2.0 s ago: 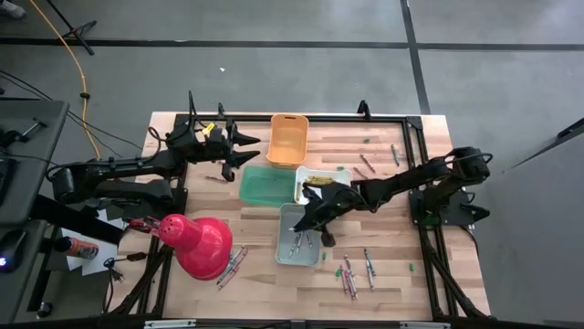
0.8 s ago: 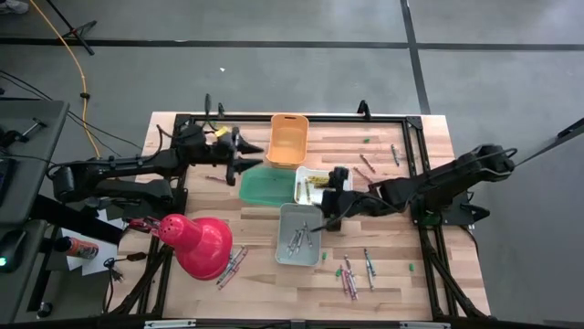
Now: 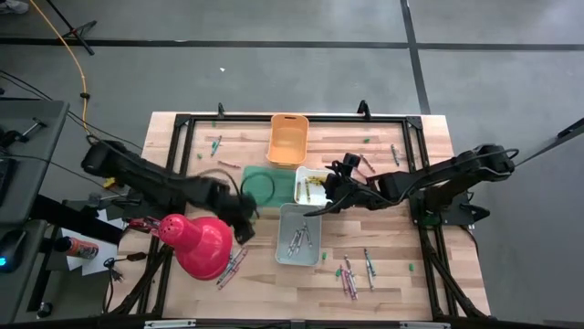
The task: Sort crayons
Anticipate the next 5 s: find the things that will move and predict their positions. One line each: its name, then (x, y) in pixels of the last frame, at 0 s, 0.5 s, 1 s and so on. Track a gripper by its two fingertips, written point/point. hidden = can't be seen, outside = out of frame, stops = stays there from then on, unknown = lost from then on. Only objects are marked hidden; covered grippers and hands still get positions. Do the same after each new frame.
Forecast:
silver crayon: (236, 258) (236, 258) (236, 258) (235, 260) (235, 258) hidden hidden hidden hidden (288, 191) (294, 212)
robot's left gripper: (245, 225)/(249, 232) (238, 238)/(243, 245) (236, 239)/(241, 246) (236, 239)/(238, 242) (244, 235)/(244, 235) (257, 228)/(257, 228) (269, 206)/(269, 206) (287, 190)/(287, 190) (287, 186)/(287, 186) (287, 187)/(287, 187) (294, 218)/(294, 218)
robot's right gripper: (321, 180)/(326, 167) (322, 180)/(326, 167) (322, 180)/(327, 167) (322, 180)/(327, 167) (322, 180)/(327, 167) (322, 180)/(327, 167) (320, 185)/(325, 172) (319, 186)/(323, 173) (307, 194)/(310, 180) (309, 194)/(311, 180) (313, 188)/(317, 175)

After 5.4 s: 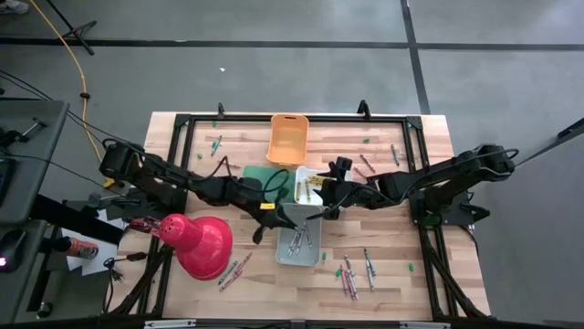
silver crayon: (370, 277) (370, 277) (370, 277) (370, 277) (370, 277) (370, 277) hidden hidden hidden hidden (305, 196)
robot's left gripper: (296, 227)/(296, 227) (299, 217)/(297, 223) (280, 185)/(278, 197) (264, 168)/(264, 179) (264, 168)/(264, 180) (264, 167)/(265, 179) (265, 165)/(265, 177) (265, 167)/(265, 179) (264, 161)/(265, 172) (257, 159)/(259, 170) (257, 164)/(257, 176)
robot's right gripper: (314, 189)/(318, 175) (315, 189)/(318, 175) (319, 190)/(322, 176) (322, 188)/(325, 175) (349, 234)/(356, 225) (372, 283)/(385, 278) (367, 285)/(379, 280) (372, 285)/(377, 283) (374, 288)/(374, 288) (353, 281)/(353, 281) (312, 206)/(312, 206)

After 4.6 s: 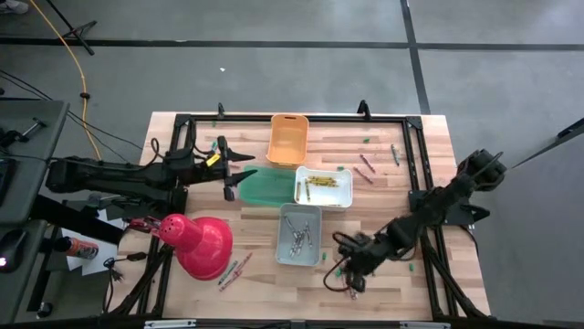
silver crayon: hidden (305, 196) (301, 184) (301, 188) (308, 223) (300, 218) (295, 222) stops
robot's left gripper: (256, 158)/(257, 170) (258, 164)/(258, 176) (268, 167)/(268, 179) (268, 165)/(268, 177) (268, 165)/(268, 177) (268, 165)/(268, 177) (268, 165)/(268, 177) (268, 165)/(268, 177) (266, 174)/(266, 185) stops
robot's right gripper: (342, 269)/(342, 269) (304, 197)/(304, 197) (300, 181)/(300, 181) (300, 186)/(300, 186) (306, 223)/(306, 223) (300, 220)/(299, 217) (300, 222)/(298, 211) (305, 219)/(303, 208) (314, 176)/(318, 167) (315, 175)/(319, 166) (345, 224)/(349, 217)

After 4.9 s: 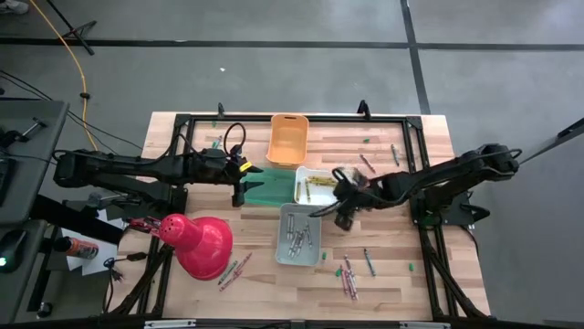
silver crayon: (349, 268) (349, 268) (349, 268) (349, 268) (351, 268) (359, 269) (358, 268) (345, 247) (329, 220) (320, 208) (311, 195)
robot's right gripper: (334, 207)/(337, 199) (350, 255)/(357, 251) (348, 259)/(355, 254) (344, 261)/(351, 256) (349, 262)/(356, 257) (354, 257)/(355, 257) (354, 259)/(354, 259) (339, 241)/(339, 241) (331, 219)/(331, 219) (315, 208)/(315, 208) (306, 179)/(306, 179)

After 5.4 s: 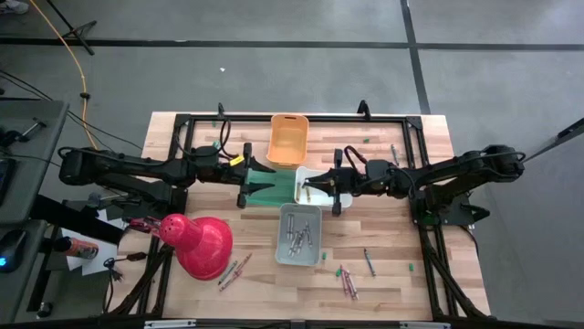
silver crayon: (303, 185) (303, 185) (303, 185) (301, 184) (300, 184) (304, 205) (307, 224) (302, 221) (296, 224) stops
robot's right gripper: (306, 181)/(306, 181) (306, 181)/(306, 181) (306, 181)/(306, 181) (303, 182)/(303, 182) (301, 181)/(301, 181) (302, 201)/(302, 201) (307, 224)/(307, 224) (306, 221)/(304, 217) (307, 224)/(304, 215) (307, 223)/(303, 214) (341, 146)/(349, 142)

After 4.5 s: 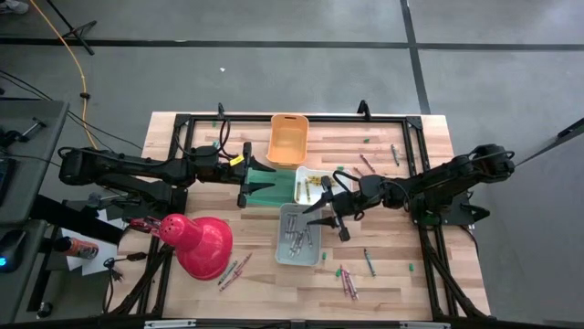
gray-brown crayon: (368, 164) hidden hidden (368, 164) (368, 164) (370, 164) (374, 165) hidden (297, 157) (296, 161) (294, 168)
robot's left gripper: (276, 172)/(275, 183) (276, 173)/(275, 184) (276, 173)/(275, 185) (276, 174)/(275, 185) (276, 174)/(275, 185) (267, 163)/(269, 174) (250, 155)/(253, 164) (251, 153)/(255, 162) (255, 160)/(256, 171) stops
robot's right gripper: (307, 223)/(303, 214) (341, 146)/(349, 142) (360, 142)/(367, 140) (368, 159)/(374, 157) (365, 162)/(371, 160) (373, 161)/(373, 160) (374, 158)/(374, 158) (332, 142)/(332, 142) (298, 154)/(298, 154) (296, 160)/(296, 160) (295, 168)/(295, 168)

